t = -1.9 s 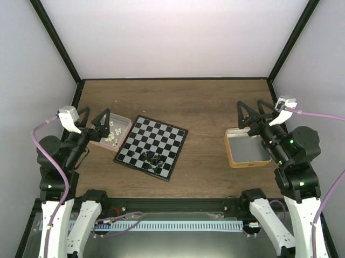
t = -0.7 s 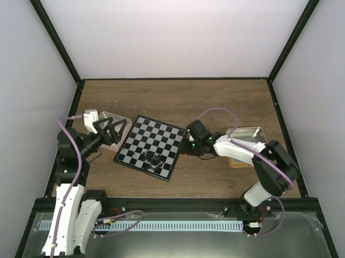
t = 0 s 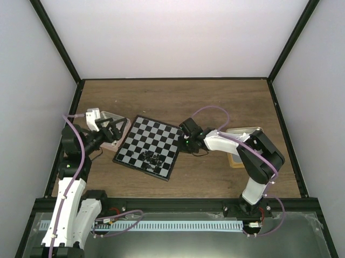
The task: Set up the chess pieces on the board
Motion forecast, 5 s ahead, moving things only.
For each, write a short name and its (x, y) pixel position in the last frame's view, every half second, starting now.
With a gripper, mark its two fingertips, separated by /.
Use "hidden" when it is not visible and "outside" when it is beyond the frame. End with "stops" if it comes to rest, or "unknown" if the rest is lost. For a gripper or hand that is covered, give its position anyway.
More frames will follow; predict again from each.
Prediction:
black and grey chessboard: (151, 147) (156, 147) (165, 148) (175, 149) (175, 149) stops
black chess piece: hidden (122, 148) (123, 148) (125, 149) hidden hidden hidden hidden hidden (147, 141) (162, 136)
black chess pawn: (142, 156) (147, 156) (156, 158) (167, 159) (166, 159) (157, 160) stops
black chess piece: (157, 157) (163, 158) (172, 159) (184, 160) stops
black chess pawn: (152, 160) (158, 161) (168, 162) (179, 163) stops
black chess piece: (155, 161) (161, 161) (171, 162) (182, 163) stops
left gripper: (112, 119)/(126, 119) (121, 120)/(127, 120) (127, 123)/(130, 123) (133, 131)/(136, 133) (142, 144)/(143, 148) (141, 152)/(142, 157) (139, 148)/(140, 153) (138, 144)/(139, 149) (138, 144)/(139, 149) (143, 141)/(143, 145) (162, 134)/(162, 137)
right gripper: (179, 143)/(178, 149) (182, 144)/(181, 149) (190, 145)/(189, 150) (201, 145)/(200, 150) (201, 145)/(200, 150) (200, 145)/(200, 150) (200, 140)/(200, 146) (201, 135)/(200, 143) (201, 135)/(201, 143) (193, 135)/(193, 142) (178, 133)/(179, 138)

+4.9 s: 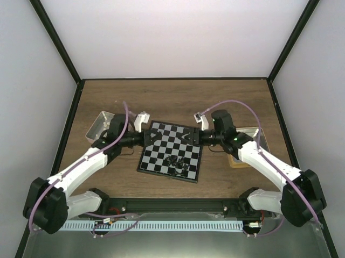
black chess piece: (161, 135) (171, 138) (170, 138) (171, 132) (190, 132) (197, 134) (197, 134) (197, 134) (200, 133) stops
left gripper: (161, 134)/(161, 137) (170, 137)/(170, 140) (170, 138)/(170, 140) (167, 131)/(169, 138) (159, 129)/(157, 141) (156, 129)/(154, 141) (156, 128)/(154, 141) (156, 128)/(154, 141) (154, 132)/(152, 144) (156, 142)/(155, 152) (158, 153)/(157, 160)
right gripper: (179, 134)/(180, 140) (172, 127)/(173, 130) (169, 133)/(171, 137) (171, 130)/(172, 133) (190, 130)/(190, 134) (196, 132)/(196, 137) (196, 132)/(196, 137) (195, 131)/(195, 137) (194, 128)/(194, 135) (195, 131)/(195, 140) (197, 135)/(196, 144)

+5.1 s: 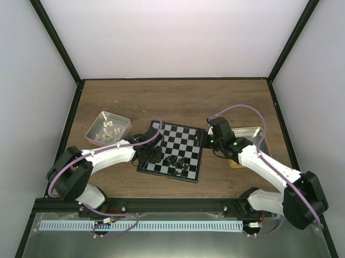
black chess pawn: (155, 160) hidden hidden hidden (197, 139) (197, 139) (197, 139) hidden hidden hidden hidden
left gripper: (159, 155)/(157, 161) (160, 154)/(159, 158) (183, 133)/(181, 136) (198, 136)/(196, 140) (199, 138)/(197, 141) (201, 137)/(196, 141) (187, 124)/(184, 133) (165, 110)/(164, 123) (147, 105)/(147, 122) (149, 106)/(148, 124) (149, 106)/(148, 124)
right gripper: (197, 135)/(196, 144) (197, 135)/(196, 144) (211, 128)/(209, 138) (224, 127)/(220, 138) (224, 127)/(220, 139) (224, 128)/(219, 139) (214, 131)/(211, 142) (197, 136)/(196, 146) (181, 147)/(183, 154) (180, 154)/(183, 158) (180, 147)/(183, 149)

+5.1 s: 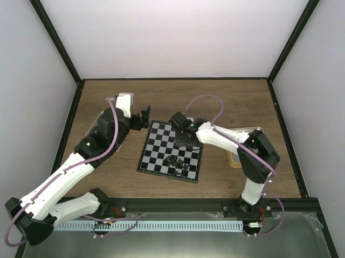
black chess pawn: (178, 163) (178, 163) (178, 163) (178, 163) (178, 163) (178, 163) hidden hidden hidden hidden (184, 135)
black chess piece: (181, 163) (181, 163) (181, 163) (181, 163) (181, 163) (181, 163) hidden hidden hidden (184, 157) (190, 155)
right gripper: (180, 144)/(183, 145) (185, 138)/(189, 139) (184, 136)/(188, 138) (184, 136)/(188, 137) (180, 136)/(186, 139) (169, 149)/(173, 155) (171, 162)/(177, 166) (172, 163)/(177, 166) (175, 158)/(179, 160) (180, 140)/(184, 142) (180, 135)/(185, 137)

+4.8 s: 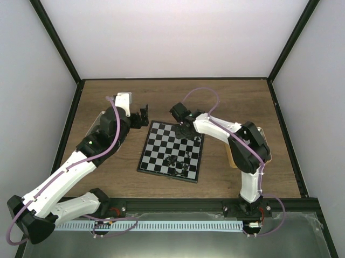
black chess piece: (188, 154) (195, 155) (195, 155) (195, 155) hidden hidden (183, 143) (178, 144) (174, 145) stops
left gripper: (148, 105)/(147, 122) (148, 105)/(147, 122) (149, 105)/(148, 123) (151, 106)/(149, 124) (153, 107)/(151, 124) (157, 113)/(154, 129) (164, 130)/(160, 141) (172, 141)/(168, 150) (175, 145)/(172, 154) (173, 145)/(171, 152) (170, 145)/(169, 150)
right gripper: (180, 135)/(185, 137) (180, 135)/(186, 138) (189, 144)/(192, 150) (192, 150)/(193, 156) (188, 150)/(190, 154) (186, 147)/(188, 151) (183, 141)/(184, 145) (178, 142)/(179, 146) (174, 142)/(175, 146) (174, 142)/(176, 146) (179, 138)/(181, 149)

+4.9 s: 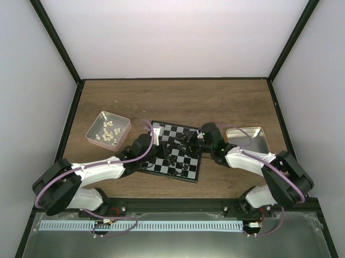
black chess piece: (172, 146) hidden hidden hidden (155, 125) stops
left gripper: (171, 145)/(170, 150) (166, 145)/(164, 150) (161, 146)/(159, 151) (160, 146)/(158, 151) (158, 130)/(155, 133) (158, 125)/(154, 126) (158, 125)/(154, 126) (159, 125)/(153, 126) (154, 105)/(152, 114) (144, 102)/(141, 117) (143, 102)/(140, 118)
right gripper: (176, 138)/(178, 149) (186, 137)/(188, 147) (196, 137)/(197, 145) (195, 137)/(197, 145) (197, 135)/(199, 144) (198, 135)/(200, 144) (198, 135)/(200, 144) (198, 135)/(200, 144) (192, 137)/(193, 147) (182, 158)/(184, 166) (171, 161)/(177, 168)

